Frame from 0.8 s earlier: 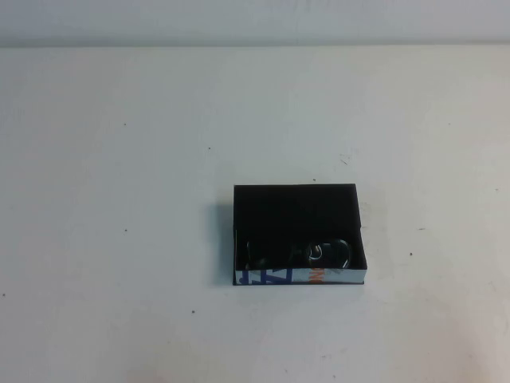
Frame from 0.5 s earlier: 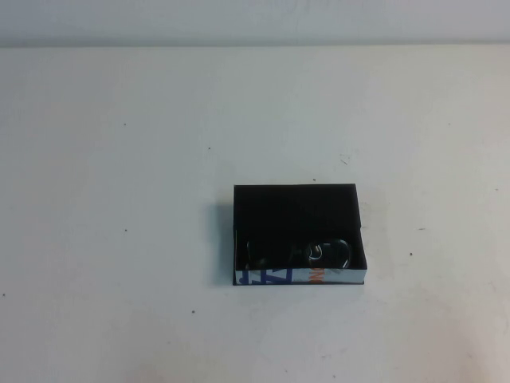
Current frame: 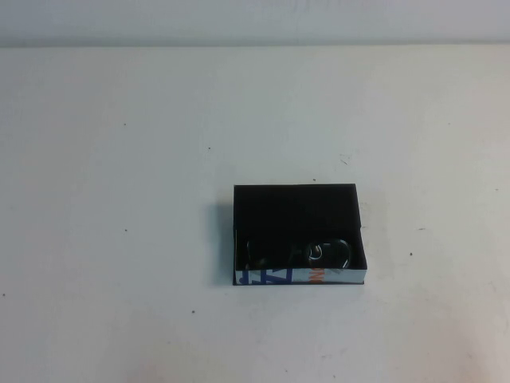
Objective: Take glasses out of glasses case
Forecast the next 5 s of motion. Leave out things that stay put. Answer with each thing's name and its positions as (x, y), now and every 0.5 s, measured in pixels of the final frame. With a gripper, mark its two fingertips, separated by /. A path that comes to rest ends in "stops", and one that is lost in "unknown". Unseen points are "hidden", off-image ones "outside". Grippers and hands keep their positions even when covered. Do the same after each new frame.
black-framed glasses: (298, 255) (298, 255) (298, 255) (298, 255) (299, 262) (300, 264) (300, 263) (323, 231) (362, 180) (478, 273) (461, 285)
robot's right gripper: outside outside outside (495, 234)/(495, 234) (358, 245)/(358, 245) (316, 265)/(313, 242) (308, 266)/(305, 243) (301, 259)/(300, 253) (361, 188)/(365, 185) (478, 274)/(484, 274) (456, 286)/(462, 286)

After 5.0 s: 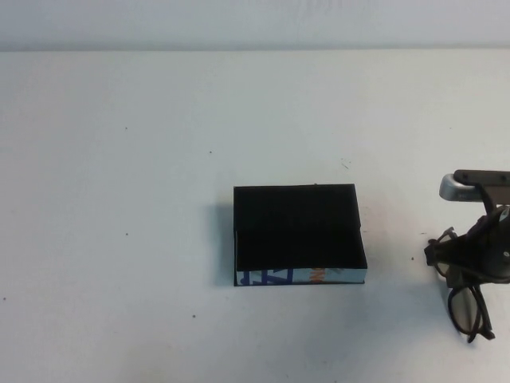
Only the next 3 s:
black-framed glasses: (461, 285) (454, 281) (449, 279) stops
robot's right gripper: (456, 286)/(462, 286) (468, 224)/(491, 225) outside outside outside outside outside

